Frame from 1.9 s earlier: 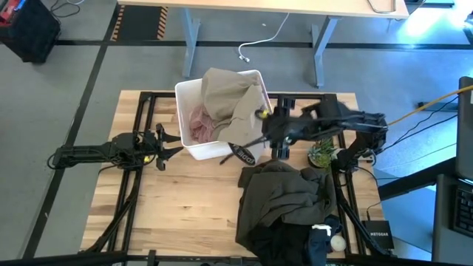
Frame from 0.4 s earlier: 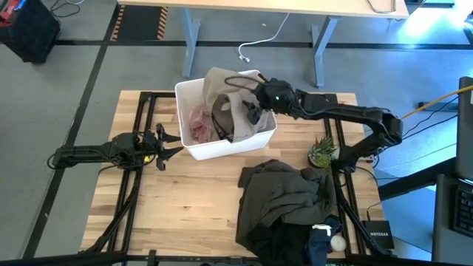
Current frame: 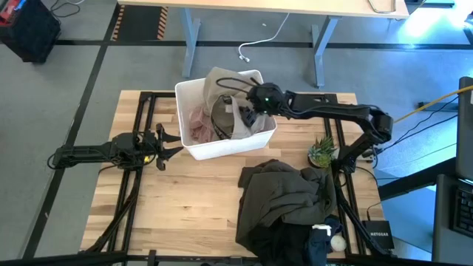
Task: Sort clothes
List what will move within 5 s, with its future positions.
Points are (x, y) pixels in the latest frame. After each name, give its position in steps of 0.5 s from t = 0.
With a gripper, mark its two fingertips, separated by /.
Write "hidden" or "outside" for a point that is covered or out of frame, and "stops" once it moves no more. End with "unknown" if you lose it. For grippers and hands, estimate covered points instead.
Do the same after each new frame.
dark gray shirt: (281, 197) (281, 197) (281, 197) (281, 197) (281, 197) (281, 197) (281, 197) (281, 197) (281, 197) (279, 192) (278, 186)
right gripper: (241, 106)/(242, 109) (240, 105)/(242, 110) (232, 96)/(235, 104) (229, 109)/(231, 113) (234, 104)/(237, 112) (258, 138)/(261, 150) (270, 179)/(277, 193) (275, 208)/(286, 223) (270, 214)/(276, 221) (264, 200)/(268, 204) (261, 187)/(264, 191)

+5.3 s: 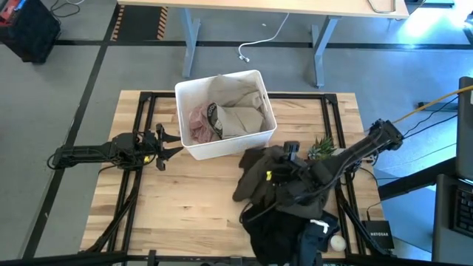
dark gray shirt: (277, 181) (258, 142) (242, 117) (239, 124) (241, 133) (242, 134) (242, 134) (237, 134) (231, 128) stops
right gripper: (261, 180)/(264, 183) (268, 99)/(268, 103) (255, 53)/(254, 58) (229, 80)/(229, 87) (252, 100)/(252, 114) (267, 136)/(269, 151) (260, 156)/(263, 171) (239, 152)/(239, 157) (235, 117)/(236, 124) (242, 136)/(246, 147) (246, 172)/(251, 185)

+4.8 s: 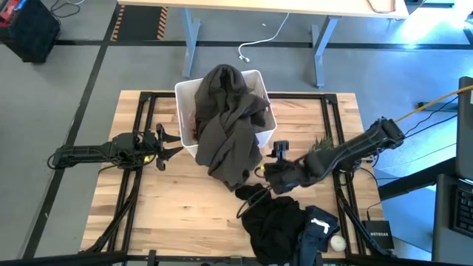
dark gray shirt: (229, 125) (229, 125) (232, 121) (235, 117) (236, 113) (233, 110) (231, 106) (230, 108) (231, 111) stops
right gripper: (251, 170)/(257, 186) (241, 174)/(245, 183) (241, 138)/(244, 146) (242, 100)/(243, 105) (243, 74)/(243, 79) (242, 75)/(243, 80) (241, 76)/(243, 82) (243, 90)/(245, 99) (247, 110)/(249, 121) (252, 140)/(255, 154) (266, 221)/(277, 233)

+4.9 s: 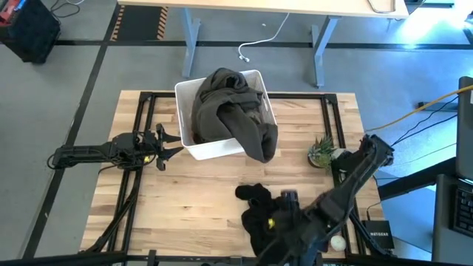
black garment: (274, 226) (273, 222) (265, 209) (247, 194) (230, 163) (235, 132) (241, 102) stops
black garment with white tag: (275, 236) (274, 235) (268, 224) (249, 207) (229, 183) (233, 178) (237, 173) stops
navy garment with white print: (316, 233) (316, 233) (311, 227) (303, 219) (297, 215) stops
right gripper: (266, 221)/(278, 234) (267, 219)/(273, 226) (259, 205)/(262, 208) (244, 191)/(246, 195) (230, 162)/(231, 167) (230, 135)/(232, 139) (231, 109)/(232, 112) (231, 112)/(232, 117) (229, 102)/(231, 113) (244, 143)/(249, 154) (259, 184)/(266, 194)

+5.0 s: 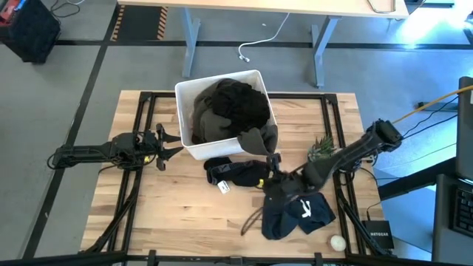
black garment with white tag: (237, 173) (237, 173) (237, 173) (237, 173) (237, 173) (234, 176) (227, 170) (214, 129) (227, 108) (242, 136) (241, 180)
right gripper: (259, 184)/(266, 194) (245, 132)/(247, 141) (242, 115)/(243, 126) (241, 127)/(243, 140) (240, 170)/(243, 184) (231, 174)/(233, 183) (222, 169)/(223, 173) (218, 123)/(219, 127) (232, 99)/(233, 105) (249, 115)/(250, 127) (252, 143)/(253, 157)

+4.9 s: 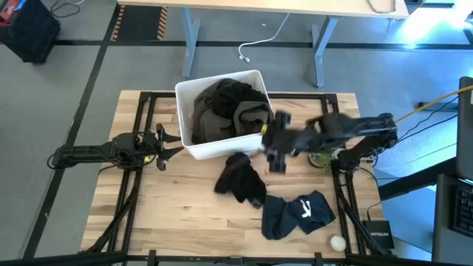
black garment with white tag: (241, 180) (240, 180) (236, 179) (226, 167) (209, 116) (217, 105) (220, 117) stops
navy garment with white print: (297, 215) (297, 215) (297, 215) (297, 215) (297, 215) (297, 215) (297, 215) (297, 215) (293, 212) (273, 203) (233, 160)
right gripper: (254, 138)/(255, 154) (242, 160)/(244, 172) (231, 174)/(234, 182) (224, 164)/(226, 168) (222, 98)/(223, 102) (224, 97)/(226, 108) (245, 118)/(246, 134) (265, 214)/(276, 226) (278, 214)/(282, 219) (257, 198)/(259, 201) (235, 151)/(236, 155)

